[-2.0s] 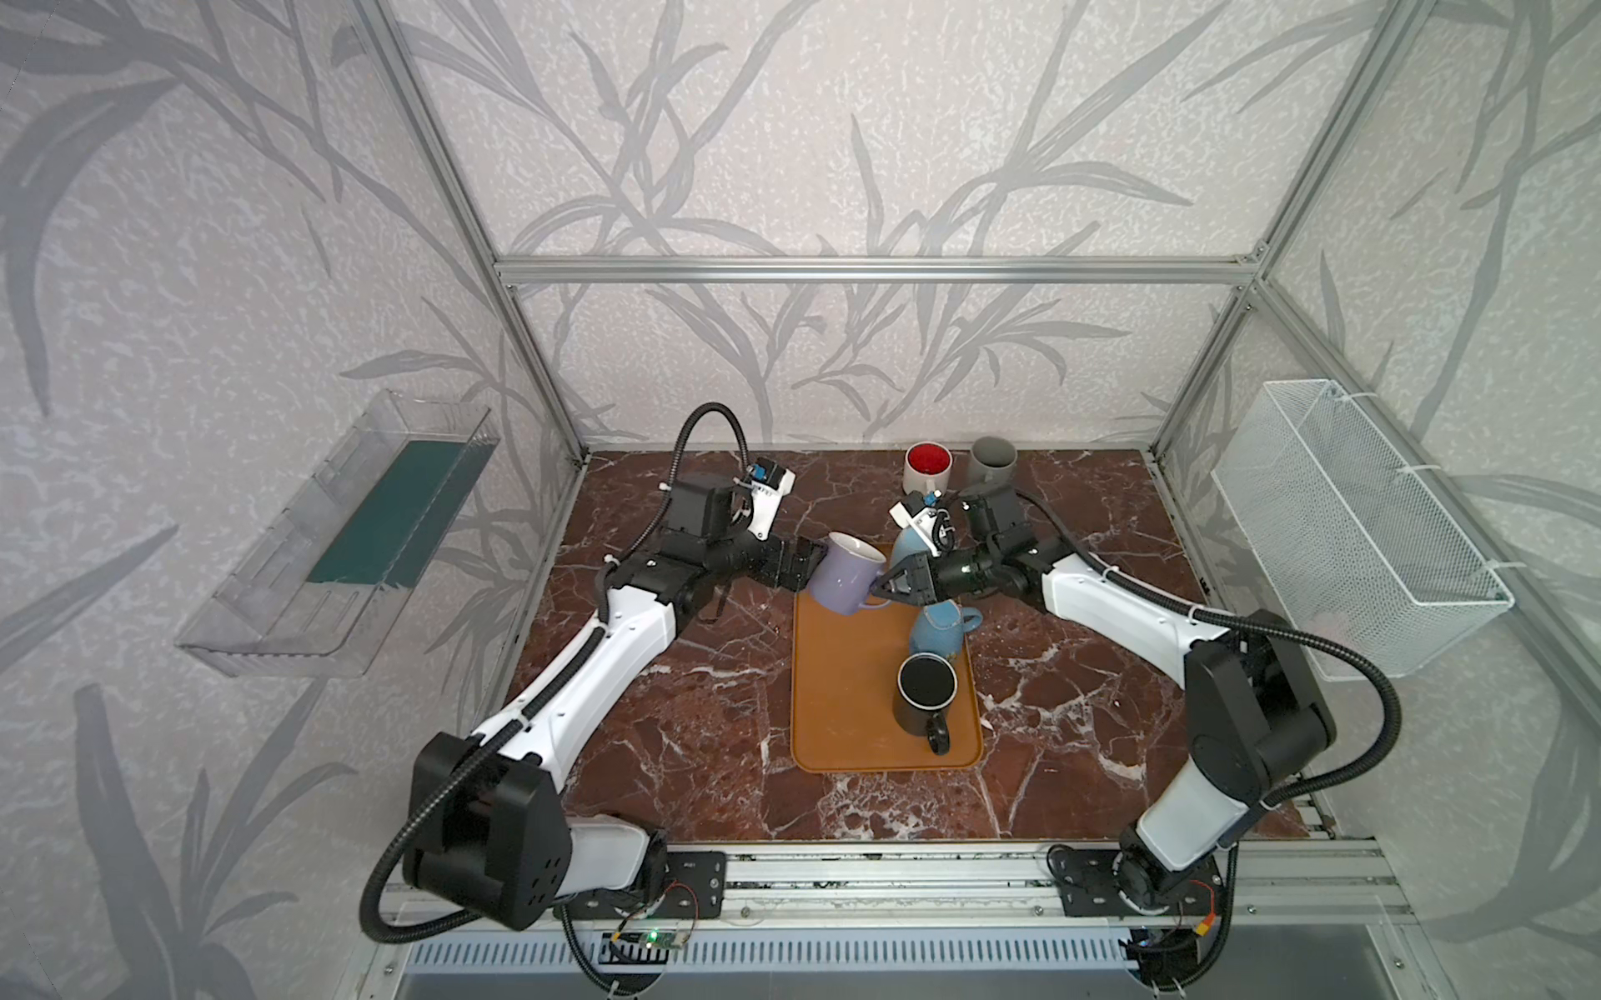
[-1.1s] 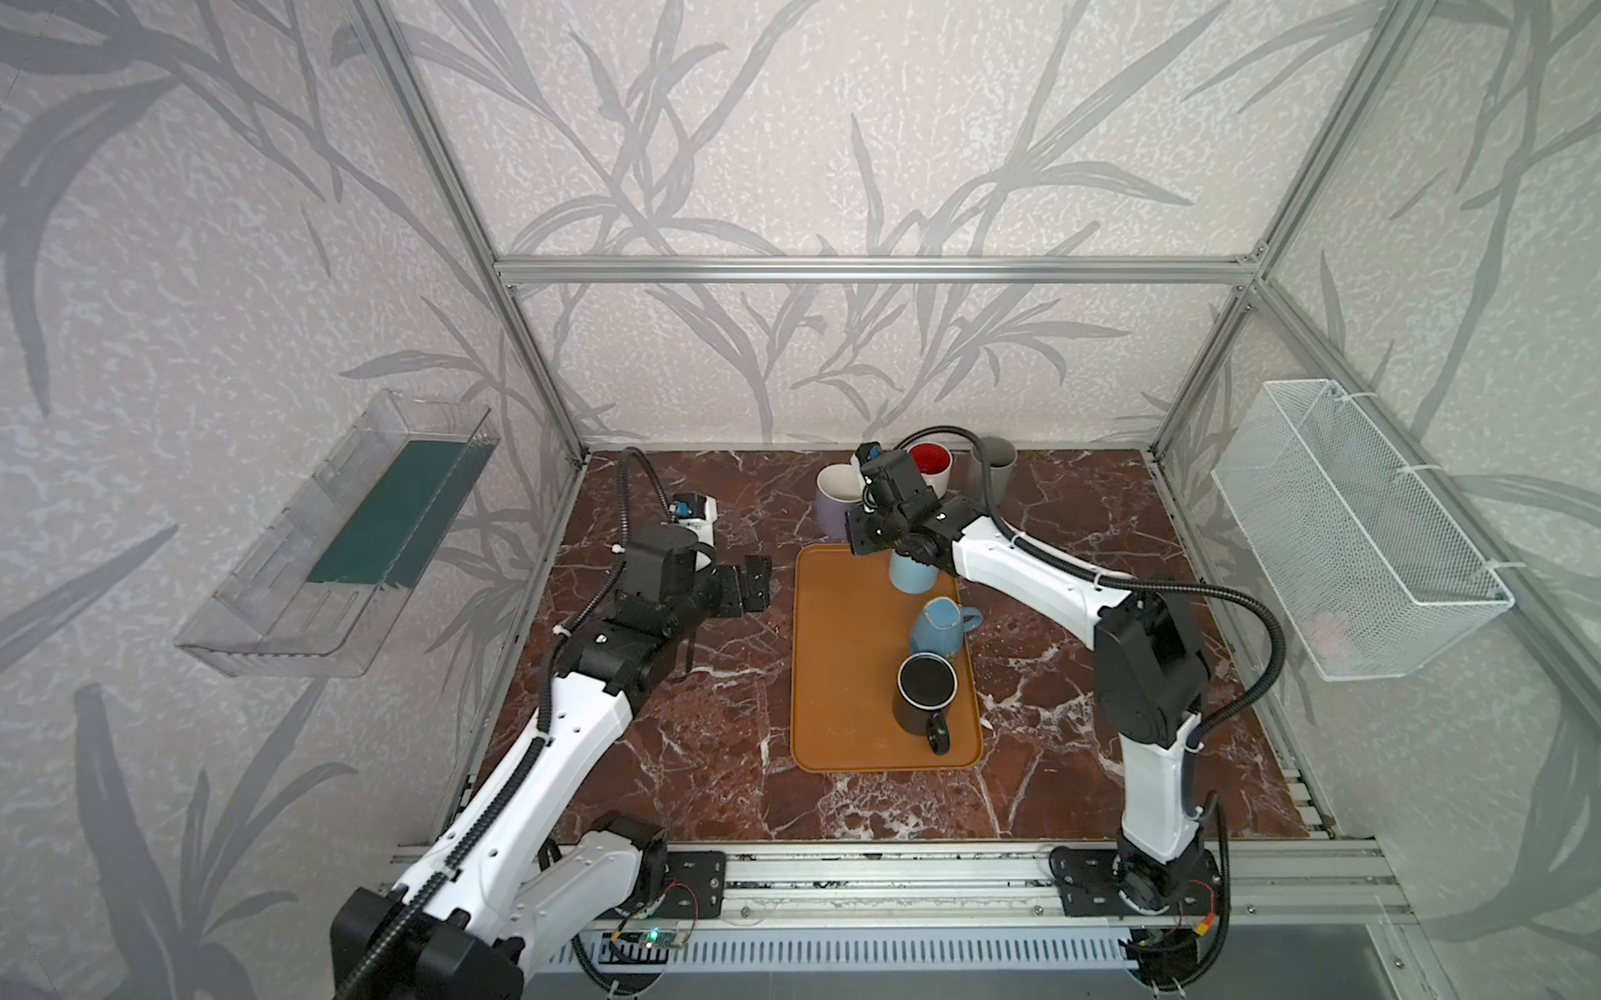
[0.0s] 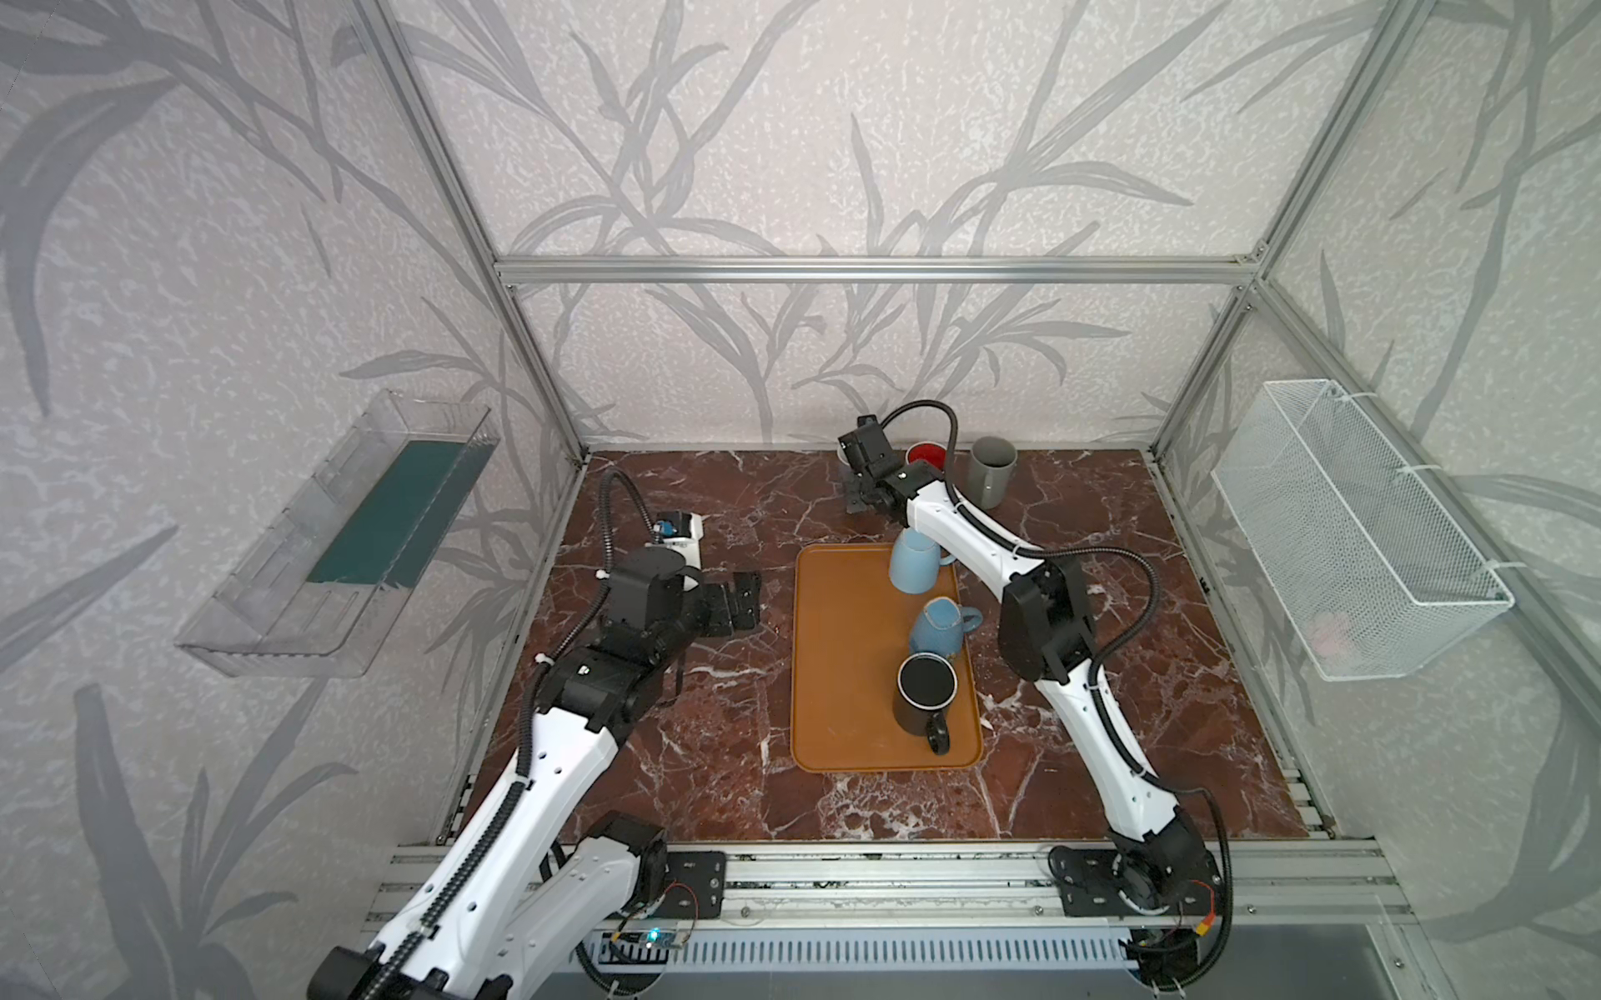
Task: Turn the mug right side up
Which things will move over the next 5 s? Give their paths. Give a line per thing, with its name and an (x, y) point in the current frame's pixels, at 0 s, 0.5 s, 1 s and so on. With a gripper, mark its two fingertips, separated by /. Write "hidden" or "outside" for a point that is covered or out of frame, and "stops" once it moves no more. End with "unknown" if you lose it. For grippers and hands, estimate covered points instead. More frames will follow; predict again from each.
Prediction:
robot's left gripper: (691, 580)/(755, 576) (691, 582)/(755, 578) (691, 583)/(755, 579) (691, 583)/(755, 578) (691, 582)/(755, 578) (692, 582)/(755, 578) (692, 582)/(755, 578) (695, 580)/(758, 576) (709, 591)/(769, 586) (739, 635)/(792, 628) (764, 643)/(816, 643)
robot's right gripper: (864, 483)/(871, 482) (872, 482)/(878, 481) (874, 486)/(880, 486) (874, 486)/(881, 485) (874, 485)/(881, 485) (870, 481)/(881, 480) (874, 460)/(889, 459) (930, 499)/(948, 496) (953, 625)/(971, 619) (965, 718)/(988, 710) (932, 738)/(960, 728)

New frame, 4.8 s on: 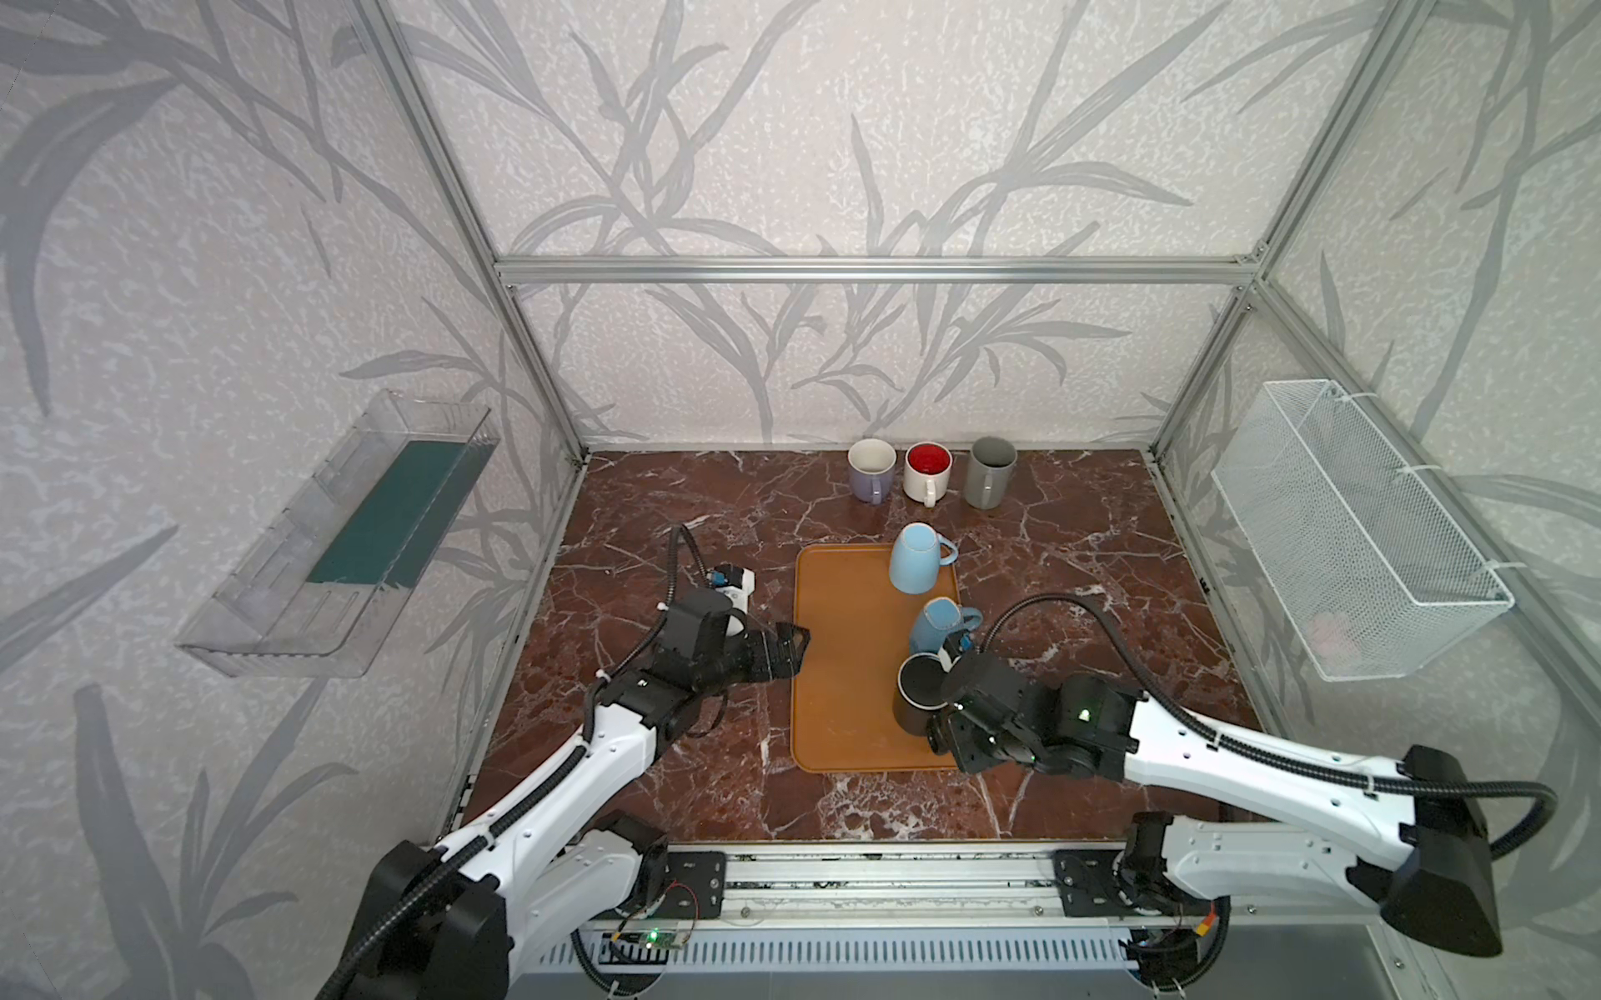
black mug: (926, 695) (926, 695) (926, 695) (924, 695) (919, 692) (908, 678) (893, 644) (871, 606) (848, 570) (838, 556) (827, 540)
robot's left gripper: (756, 640)/(808, 636) (764, 645)/(817, 644) (763, 643)/(816, 643) (764, 646)/(817, 646) (761, 644)/(815, 645) (755, 642)/(811, 642) (753, 628)/(810, 628) (768, 628)/(822, 629) (799, 623)/(841, 625) (809, 603)/(834, 601) (812, 585)/(829, 586)
robot's right gripper: (942, 734)/(968, 725) (926, 738)/(955, 728) (925, 737)/(951, 728) (921, 733)/(945, 725) (930, 730)/(942, 725) (929, 719)/(937, 715) (911, 669)/(918, 667) (887, 624)/(892, 623) (862, 602)/(866, 601) (848, 577)/(850, 577) (838, 564)/(838, 565)

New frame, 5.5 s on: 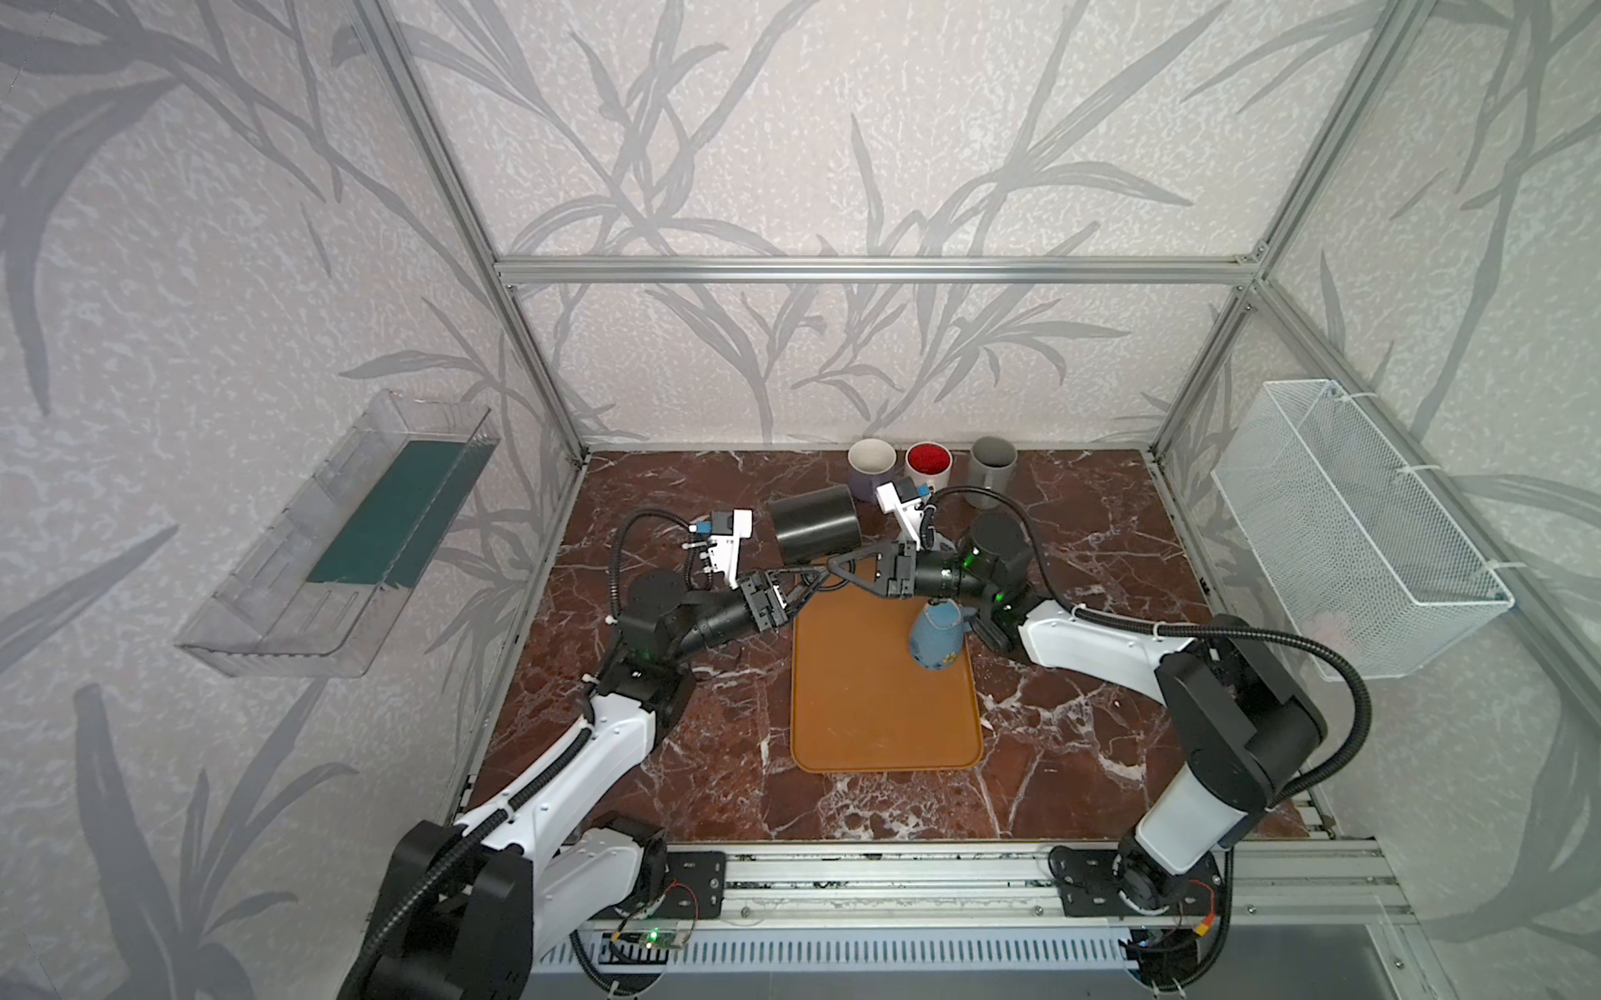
black mug: (816, 525) (812, 520) (809, 517) (804, 516) (800, 518) (804, 526) (807, 526) (808, 510) (808, 498) (811, 492) (815, 486)
robot's left gripper: (812, 571)/(823, 571) (813, 563)/(815, 563) (811, 561)/(813, 560) (803, 556)/(804, 555) (801, 561)/(803, 560) (801, 568)/(805, 566) (807, 559)/(812, 556) (810, 538)/(815, 536) (804, 522)/(810, 520) (801, 509)/(808, 508) (812, 508)/(819, 508)
robot's right gripper: (828, 565)/(828, 566) (821, 560)/(821, 560) (819, 560)/(819, 560) (823, 562)/(823, 561) (854, 558)/(854, 558) (917, 548)/(919, 547) (943, 558)/(947, 557) (960, 564)/(965, 564) (962, 572)/(968, 572) (966, 578)/(972, 577) (976, 580)/(982, 579)

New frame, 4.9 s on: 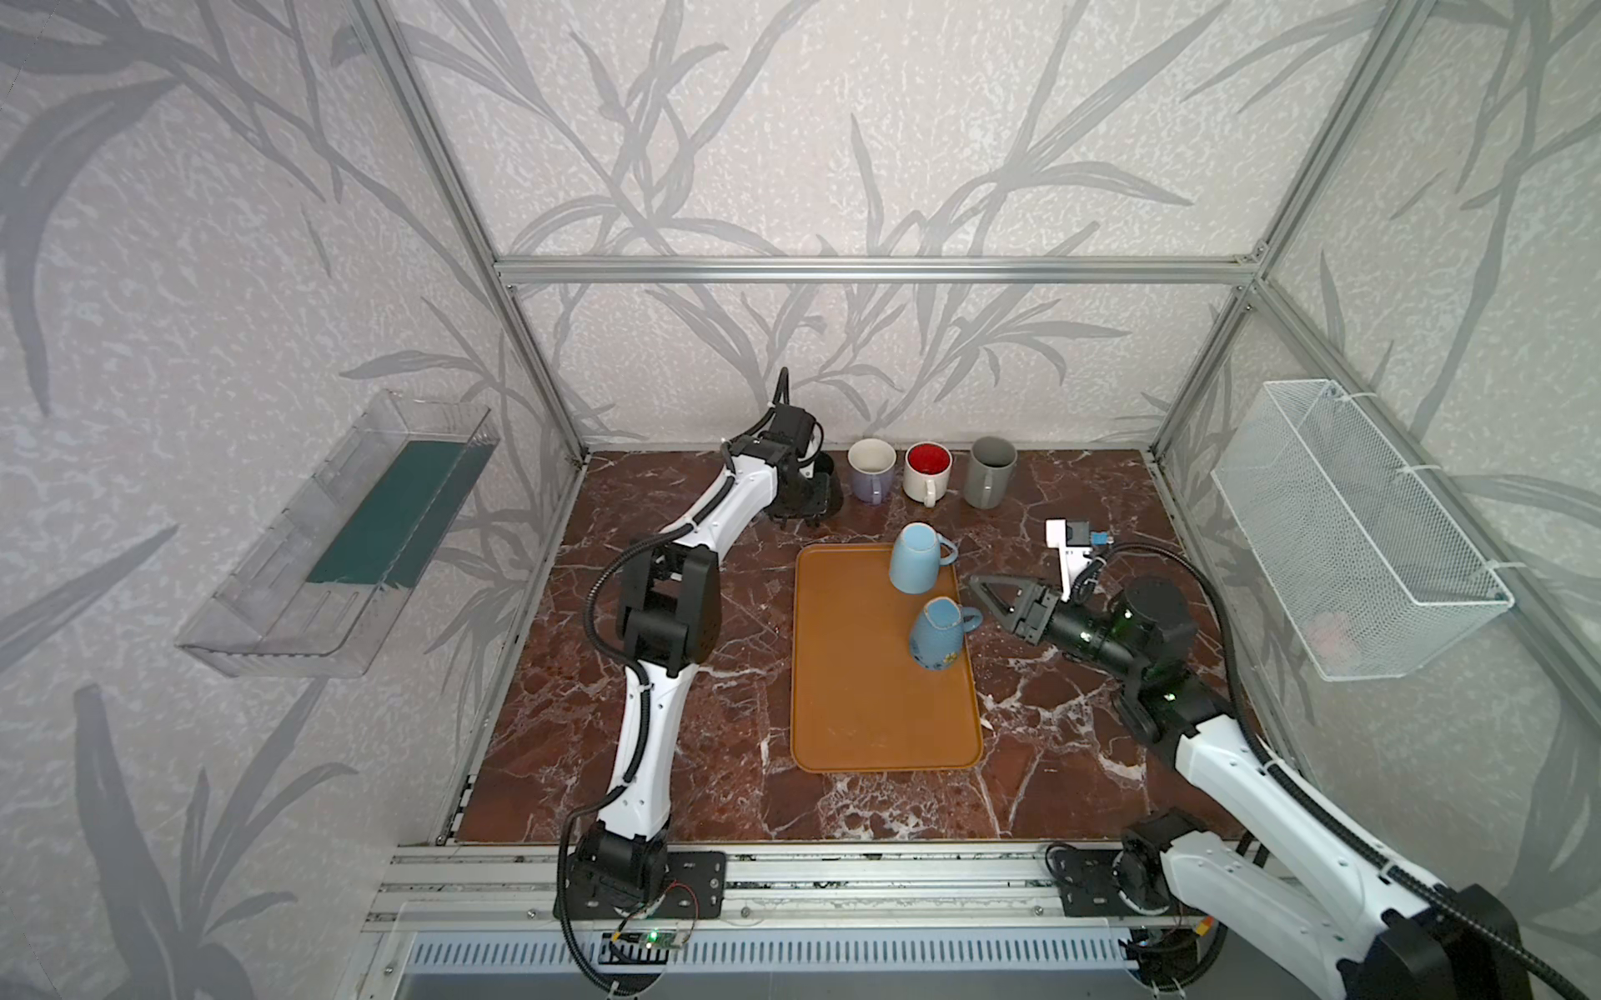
robot's left gripper: (811, 508)/(818, 507) (807, 500)/(814, 501) (807, 497)/(815, 497) (812, 498)/(819, 498) (812, 496)/(821, 497) (811, 485)/(827, 486) (790, 481)/(809, 482) (772, 542)/(793, 541) stops
robot's right gripper: (973, 579)/(978, 578) (982, 585)/(988, 584) (988, 594)/(994, 593) (992, 598)/(997, 597) (992, 599)/(997, 598) (988, 610)/(997, 608) (975, 615)/(994, 613) (965, 588)/(989, 589) (949, 582)/(967, 586) (949, 605)/(965, 610) (938, 627)/(957, 622)

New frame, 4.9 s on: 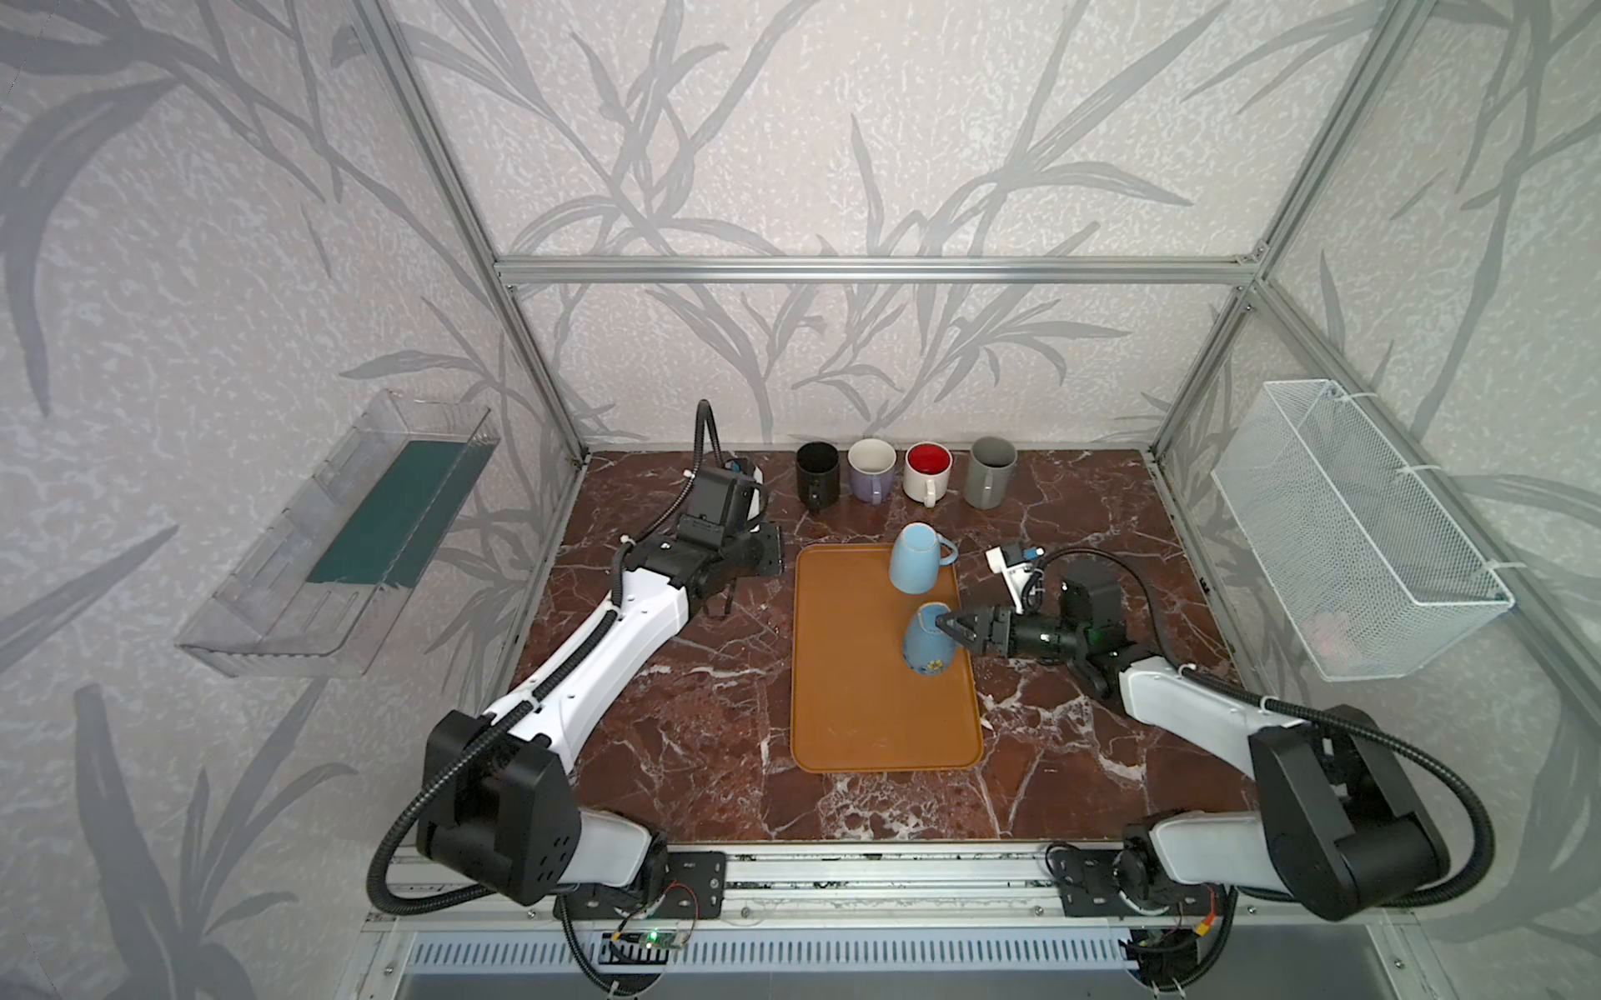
robot's right gripper: (938, 622)/(956, 618) (946, 635)/(974, 625) (942, 649)/(977, 628) (938, 641)/(973, 618) (925, 639)/(956, 616) (917, 651)/(942, 630) (937, 651)/(960, 635) stops

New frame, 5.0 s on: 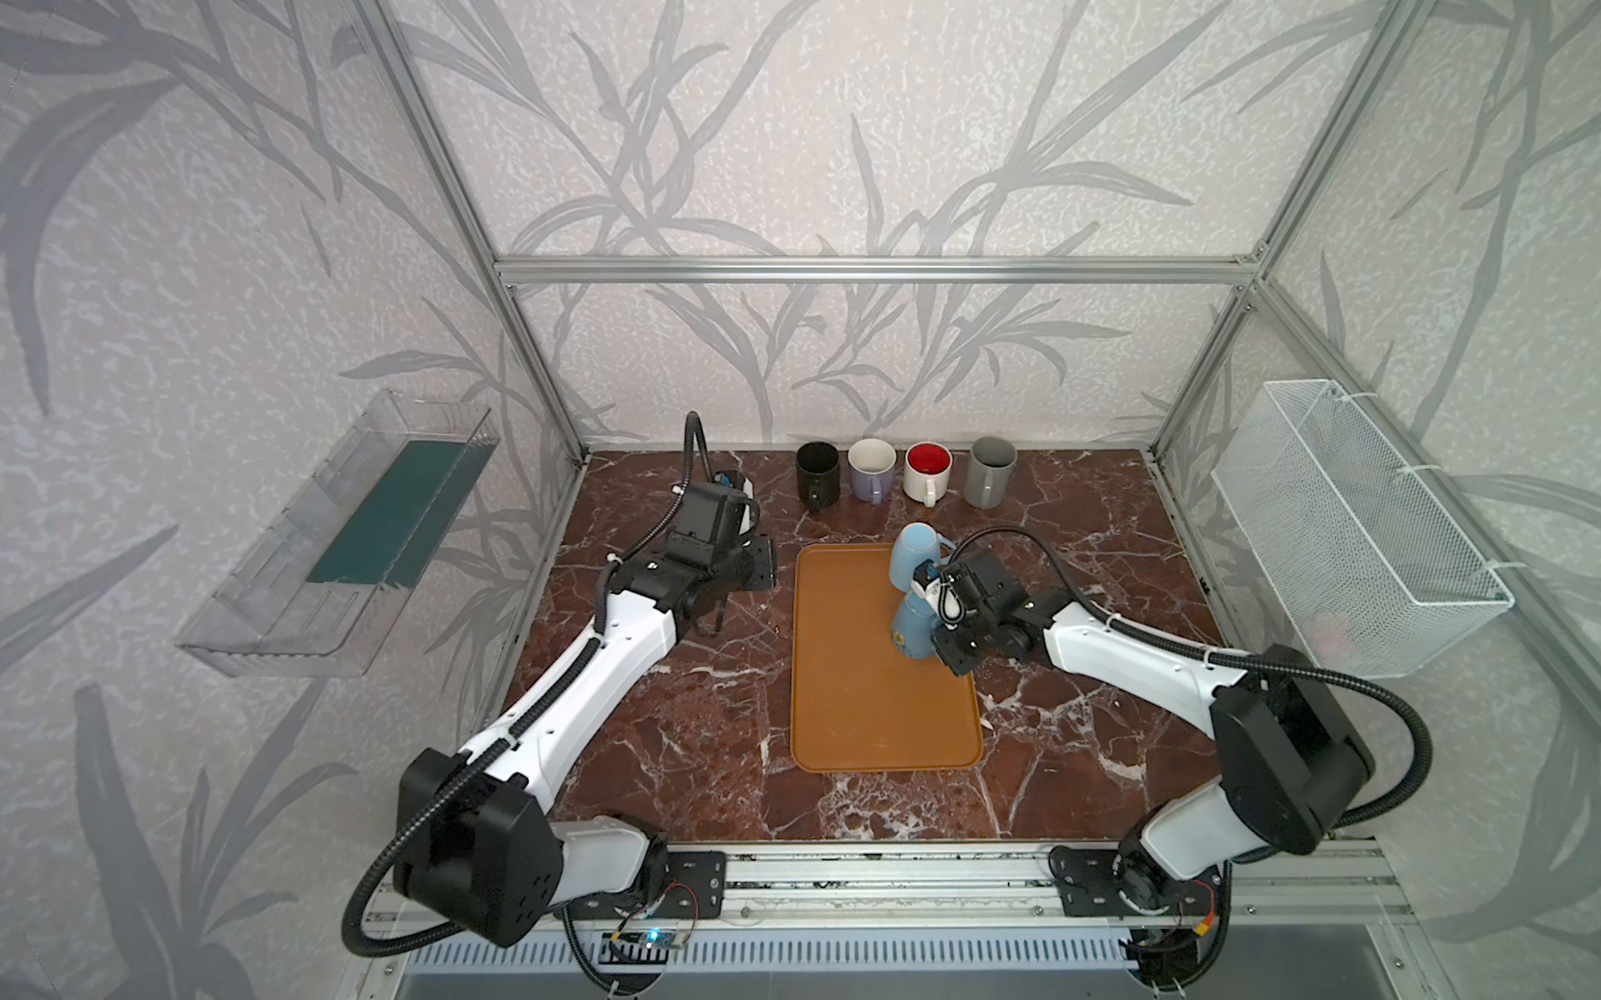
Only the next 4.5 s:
blue mug with yellow flower: (918, 625) (899, 619) (880, 602) (865, 582) (863, 565) (867, 544) (886, 549) (889, 561) stops
robot's left gripper: (750, 556)/(773, 555) (750, 582)/(772, 580) (766, 597)/(787, 594) (790, 607)/(809, 603) (815, 601)/(830, 596) (824, 591)/(837, 586) (837, 594)/(848, 587) (846, 610)/(859, 606) (854, 618)/(874, 621) (870, 610)/(890, 615)
robot's right gripper: (936, 644)/(942, 640) (918, 641)/(923, 638) (897, 626)/(901, 625) (882, 605)/(886, 604) (878, 591)/(881, 591) (873, 563)/(875, 563) stops

